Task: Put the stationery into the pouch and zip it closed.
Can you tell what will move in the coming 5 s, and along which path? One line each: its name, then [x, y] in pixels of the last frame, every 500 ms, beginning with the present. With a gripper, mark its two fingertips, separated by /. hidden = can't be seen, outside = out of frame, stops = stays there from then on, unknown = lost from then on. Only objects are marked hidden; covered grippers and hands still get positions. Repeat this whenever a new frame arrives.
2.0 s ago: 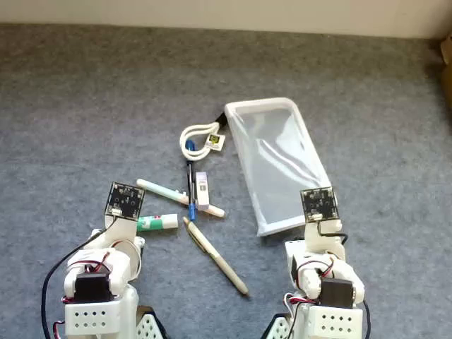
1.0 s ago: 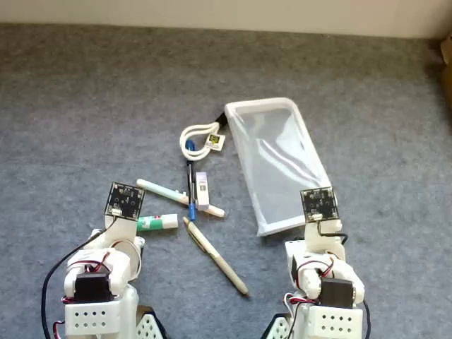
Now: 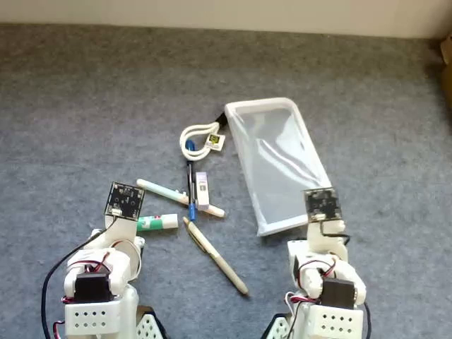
translucent zipper pouch: [278, 166] [278, 166] [278, 166] [278, 166] [278, 166] [281, 169] [299, 184] [325, 205] [326, 207] stops
right gripper: [311, 239]/[316, 239] [324, 208]/[331, 208] [301, 173]/[310, 170] [263, 133]/[283, 129] [245, 103]/[271, 102] [245, 94]/[271, 96] [263, 118]/[284, 116] [288, 138]/[308, 135] [271, 141]/[289, 132] [255, 144]/[270, 130] [251, 143]/[264, 129]

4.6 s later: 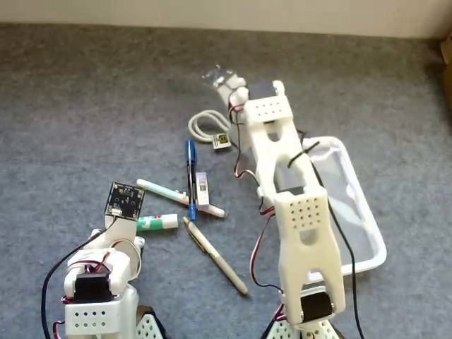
translucent zipper pouch: [327, 209] [327, 209] [327, 209] [327, 209] [327, 209] [321, 182] [308, 142] [280, 123] [253, 128] [245, 138] [244, 137]
left gripper: [124, 230]/[129, 232] [124, 230]/[129, 232] [124, 230]/[129, 232] [124, 230]/[129, 232] [124, 230]/[129, 232] [124, 230]/[129, 232] [124, 230]/[129, 232] [124, 230]/[129, 232] [124, 230]/[129, 232] [124, 230]/[129, 232] [125, 220]/[129, 222]
right gripper: [251, 145]/[266, 129] [251, 143]/[264, 129] [251, 141]/[261, 129] [251, 139]/[258, 129] [251, 132]/[258, 125] [261, 84]/[269, 79] [277, 28]/[288, 24] [276, 17]/[290, 14] [257, 34]/[272, 30] [244, 44]/[257, 41] [245, 42]/[260, 39]

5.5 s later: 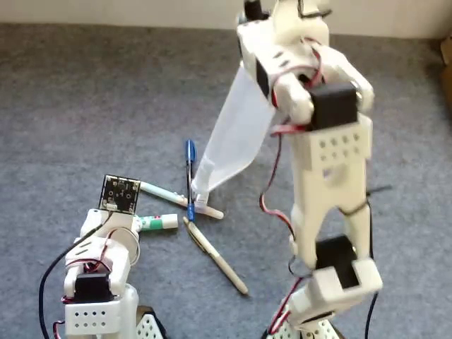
translucent zipper pouch: [239, 127] [258, 55] [257, 76] [279, 68] [287, 67] [253, 91] [243, 102] [249, 123] [264, 154] [266, 175] [260, 182]
left gripper: [125, 204]/[130, 206] [126, 201]/[131, 203] [126, 199]/[131, 201] [126, 199]/[131, 201] [126, 199]/[131, 201] [126, 200]/[131, 202] [127, 203]/[132, 205] [114, 195]/[137, 196] [127, 189]/[165, 194] [157, 193]/[198, 205] [184, 196]/[224, 214]
right gripper: [244, 14]/[261, 11] outside outside outside outside outside [252, 24]/[267, 23] [255, 46]/[271, 44] [252, 108]/[268, 107] [250, 153]/[267, 152] [247, 164]/[264, 164]

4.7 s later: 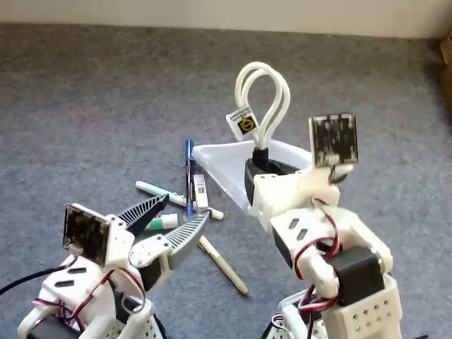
translucent zipper pouch: [261, 181] [258, 182] [253, 179] [250, 171] [253, 173] [256, 182] [252, 174] [251, 176] [247, 178] [238, 176] [209, 167]
left gripper: [169, 194]/[210, 210] [194, 198]/[233, 217] [205, 205]/[236, 222] [203, 200]/[223, 210] [198, 192]/[206, 197] [197, 192]/[202, 195] [191, 189]/[196, 192] [189, 189]/[208, 198] [185, 187]/[209, 200] [174, 181]/[187, 190] [146, 174]/[155, 182]
right gripper: [251, 159]/[268, 159] [245, 167]/[262, 168] [236, 172]/[253, 172] [232, 180]/[249, 179] [232, 188]/[250, 186] [264, 181]/[282, 181] [302, 172]/[319, 175] [289, 177]/[307, 178] [274, 186]/[299, 184] [273, 194]/[317, 192] [276, 197]/[322, 195]

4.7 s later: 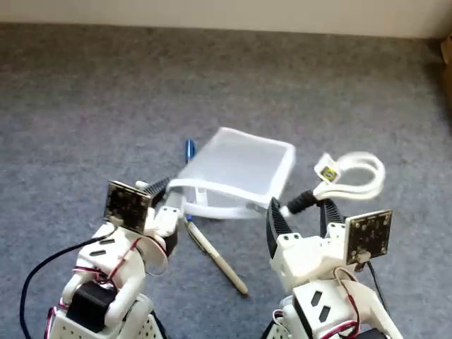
translucent zipper pouch: [234, 175] [192, 161] [150, 147] [137, 148] [109, 150] [102, 150] [102, 150] [102, 150] [102, 150] [112, 148] [128, 145]
white and lilac eraser: [201, 193] [201, 193] [201, 193] [201, 193] hidden hidden hidden [224, 191] [226, 190] [228, 191] hidden
blue and black pen: [189, 180] [189, 180] [189, 180] [189, 180] [189, 180] [192, 181] [198, 183] stops
left gripper: [170, 178]/[178, 186] [130, 171]/[140, 179] [91, 164]/[102, 172] [82, 161]/[92, 166] [56, 170]/[66, 172] [50, 172]/[60, 174] [50, 172]/[60, 174] [50, 172]/[60, 174] [50, 172]/[60, 174] [58, 167]/[68, 168] [73, 157]/[83, 158]
right gripper: [273, 198]/[324, 195] [278, 196]/[321, 195] [283, 195]/[318, 196] [250, 193]/[284, 188] [205, 188]/[237, 177] [193, 190]/[221, 177] [201, 191]/[227, 179] [210, 191]/[233, 180] [217, 190]/[233, 182] [224, 178]/[238, 172] [212, 155]/[230, 148]

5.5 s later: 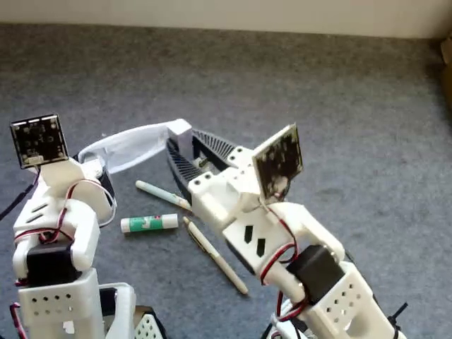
translucent zipper pouch: [132, 145] [132, 141] [132, 141] [132, 137] [118, 136] [103, 134] [101, 134] [102, 135] [109, 136] [117, 138] [122, 139]
white and lilac eraser: [182, 138] [145, 128] [134, 124] [130, 132] [108, 143] [97, 140] [95, 141] [95, 141] [100, 142] [104, 143] [107, 144]
blue and black pen: [201, 185] [201, 185] hidden hidden [201, 185] [201, 185] [201, 185] [203, 180] [198, 168] [193, 155] [189, 145]
left gripper: [80, 153]/[90, 154] [79, 149]/[89, 150] [79, 149]/[89, 150] [80, 148]/[90, 149] [65, 153]/[75, 153] [48, 158]/[58, 158] [47, 158]/[56, 158] [48, 158]/[58, 158] [56, 157]/[66, 157] [64, 155]/[74, 155] [71, 154]/[81, 154]
right gripper: [169, 140]/[192, 130] [132, 129]/[155, 120] [123, 124]/[144, 115] [138, 133]/[162, 114] [174, 149]/[208, 129] [196, 158]/[227, 148] [191, 181]/[213, 169] [195, 177]/[205, 171] [189, 165]/[201, 159] [183, 153]/[197, 147] [179, 143]/[194, 137]

